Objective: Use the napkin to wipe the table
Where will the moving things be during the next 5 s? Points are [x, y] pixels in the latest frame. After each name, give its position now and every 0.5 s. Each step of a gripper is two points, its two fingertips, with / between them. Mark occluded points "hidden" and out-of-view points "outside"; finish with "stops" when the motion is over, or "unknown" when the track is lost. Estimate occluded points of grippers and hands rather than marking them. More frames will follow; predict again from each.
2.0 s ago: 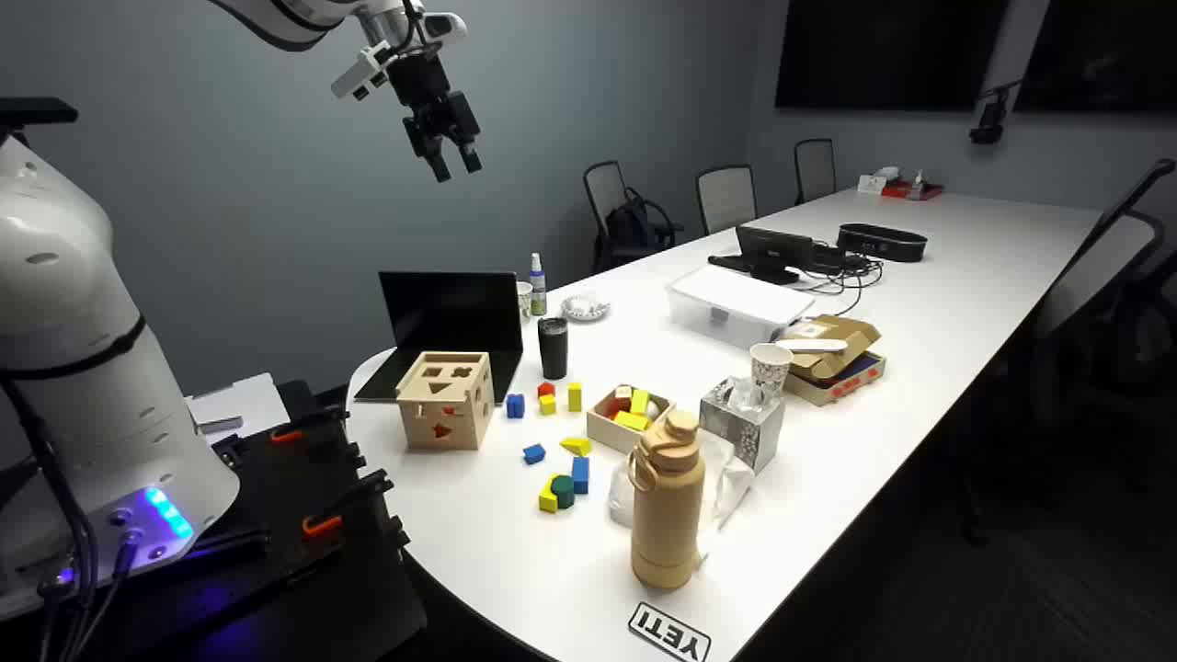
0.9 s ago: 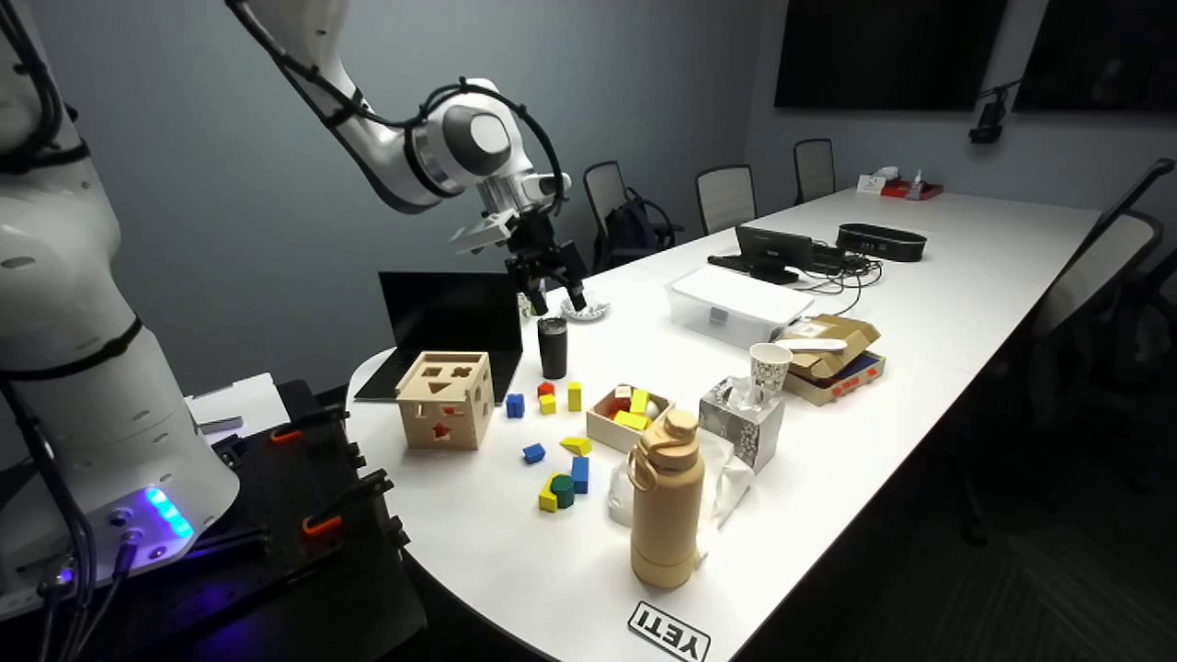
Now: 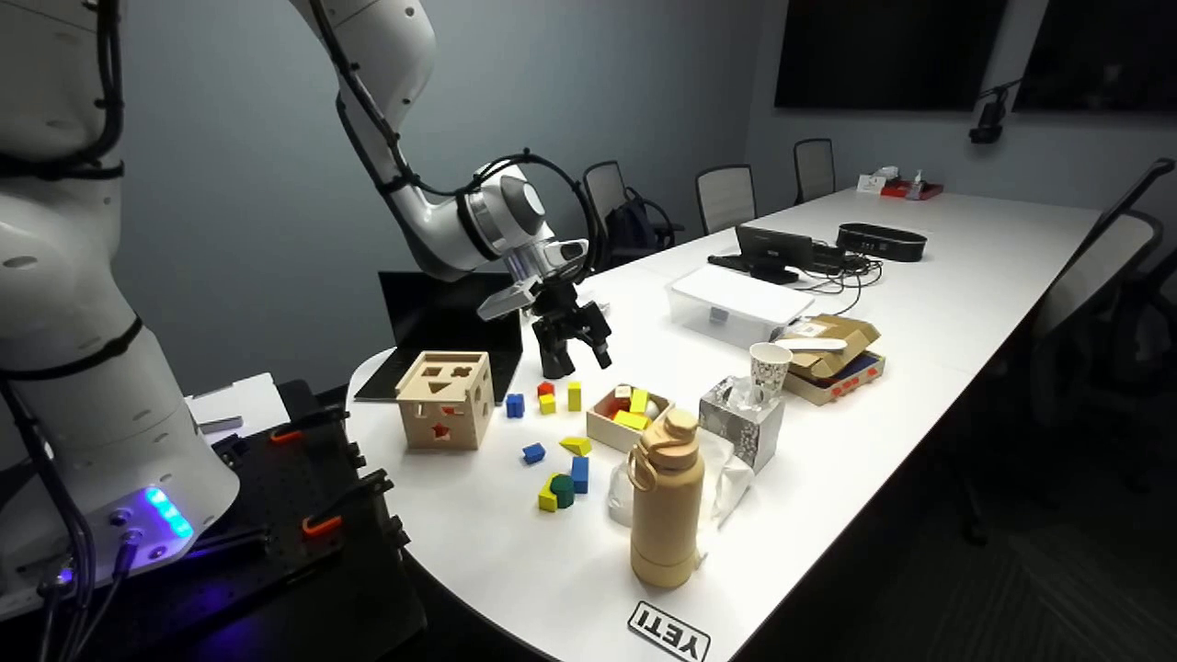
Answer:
white paper napkin: [640, 493] [640, 493] [640, 493] [639, 494] [637, 495] [635, 496] [629, 495] [587, 458] [515, 463] [486, 481] [476, 491]
gripper: [605, 365]/[571, 371] [619, 395]/[585, 398] [647, 443]/[611, 440] [655, 463]/[619, 459] [651, 479]/[629, 478] [636, 486]/[635, 486] [628, 467]/[627, 467] [582, 440]/[581, 440] [514, 445]/[514, 444] [473, 464]/[472, 464] [476, 480]/[475, 479]

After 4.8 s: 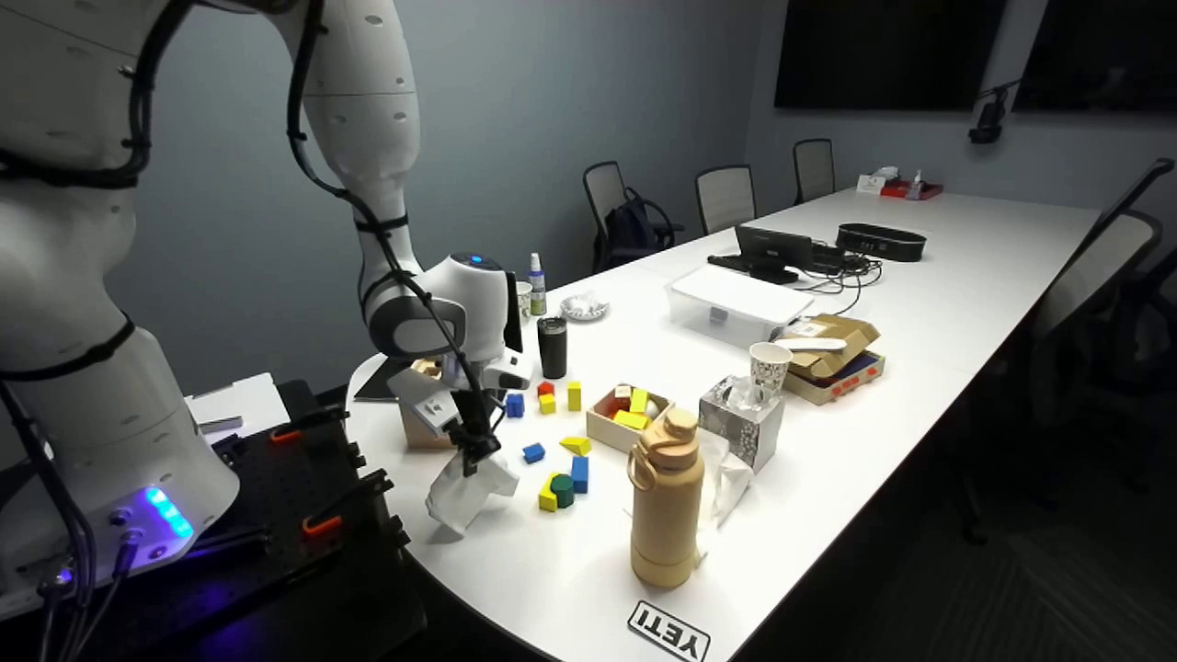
white paper napkin: [469, 491] [486, 490] [499, 490] [492, 492] [490, 496] [500, 500] [508, 503] [500, 496] [491, 489] [482, 494] [491, 500]
gripper: [471, 473]/[470, 472] [490, 489]/[489, 488] [501, 482]/[501, 481] [491, 477]/[490, 476] [488, 495]/[487, 495] [493, 503]/[492, 502] [514, 495]/[513, 495] [515, 474]/[515, 473] [495, 474]/[495, 474] [484, 488]/[483, 488] [495, 493]/[495, 492]

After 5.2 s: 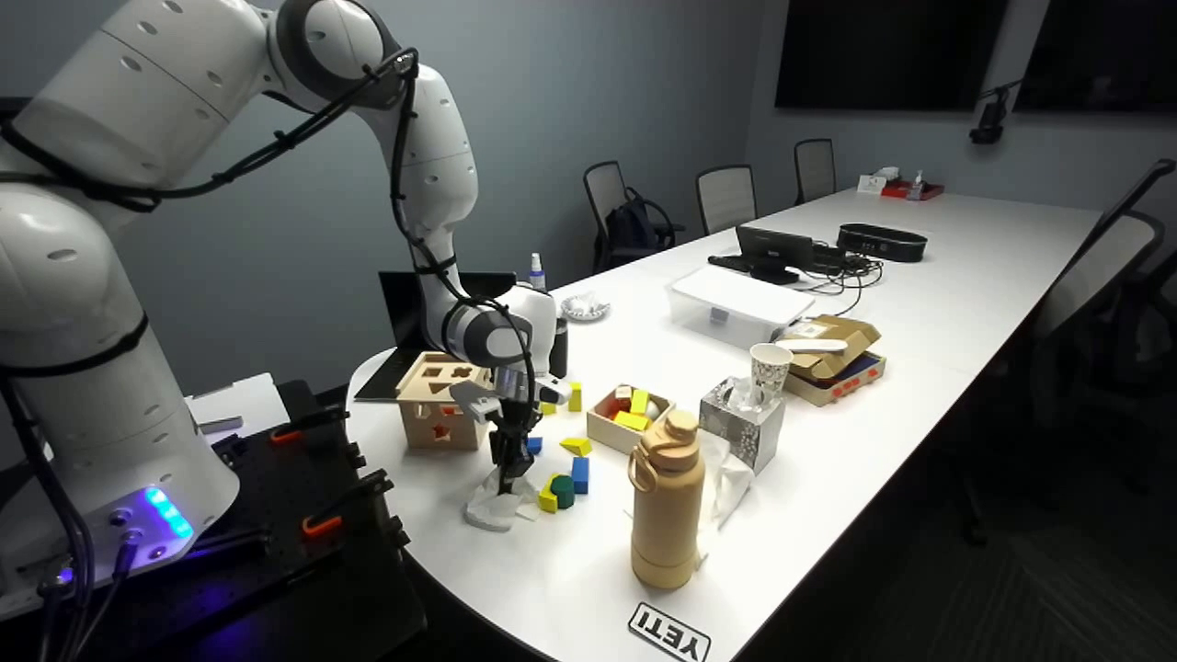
white paper napkin: [498, 502] [517, 486] [522, 472] [519, 477] [559, 460] [600, 443] [652, 431] [675, 455] [681, 479] stops
gripper: [505, 493]/[504, 492] [528, 479]/[527, 479] [522, 461]/[522, 460] [518, 471]/[517, 470] [533, 467]/[532, 466] [600, 433]/[599, 433] [653, 407]/[652, 407] [671, 441]/[670, 441] [681, 483]/[670, 482] [693, 454]/[662, 453] [699, 414]/[665, 415]

